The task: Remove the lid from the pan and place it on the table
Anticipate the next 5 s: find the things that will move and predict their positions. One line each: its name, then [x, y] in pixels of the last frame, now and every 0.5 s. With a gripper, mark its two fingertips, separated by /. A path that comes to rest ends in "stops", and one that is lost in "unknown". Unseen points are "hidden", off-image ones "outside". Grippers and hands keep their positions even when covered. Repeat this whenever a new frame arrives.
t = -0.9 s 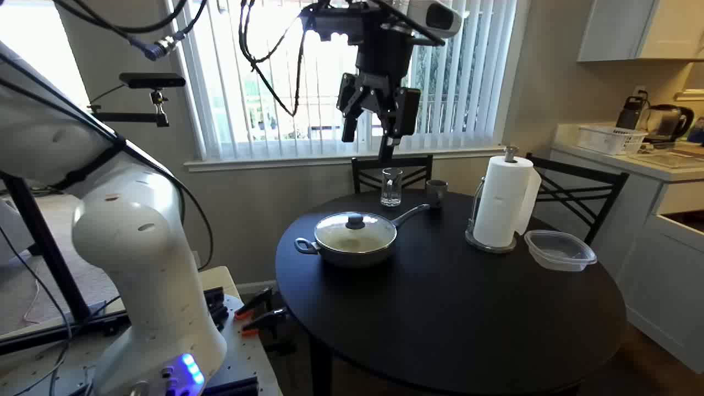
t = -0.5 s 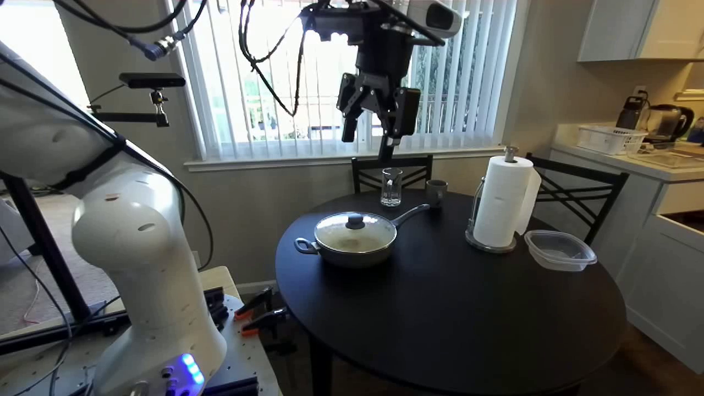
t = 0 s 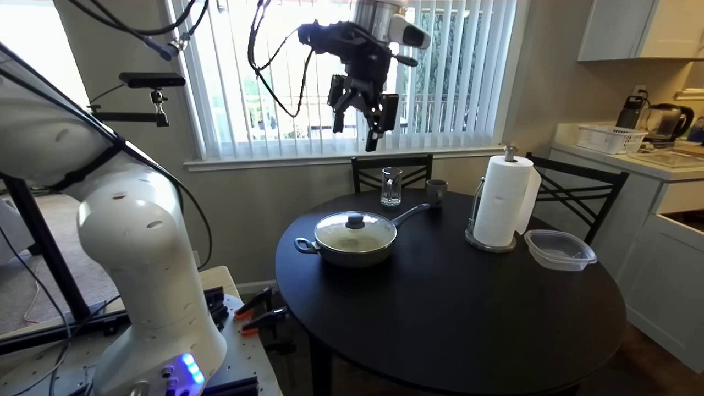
gripper: [370, 152]/[340, 135] [366, 163]/[343, 153] [366, 181]/[344, 177] [350, 202]/[329, 198] [339, 215]/[321, 206] [347, 218]/[332, 208] [350, 223]/[334, 212] [360, 226]/[345, 216] stops

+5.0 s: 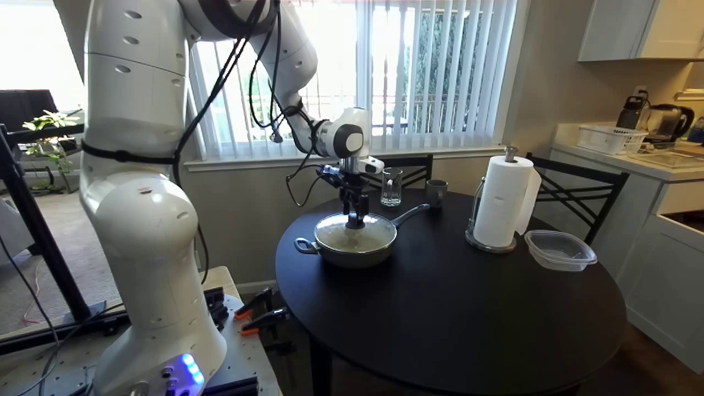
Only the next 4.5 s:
glass lid with black knob: [355, 231] [356, 231] [360, 229] [370, 222] [391, 232] [406, 257] [419, 286] [415, 298] [414, 307] [414, 307]
gripper: [359, 225]/[347, 215] [359, 226]/[352, 220] [361, 225]/[354, 219] [374, 215]/[367, 209] [390, 223]/[385, 216] [426, 247]/[424, 237] [424, 278]/[424, 267] [413, 290]/[413, 279] [415, 289]/[414, 273] [418, 283]/[417, 265]

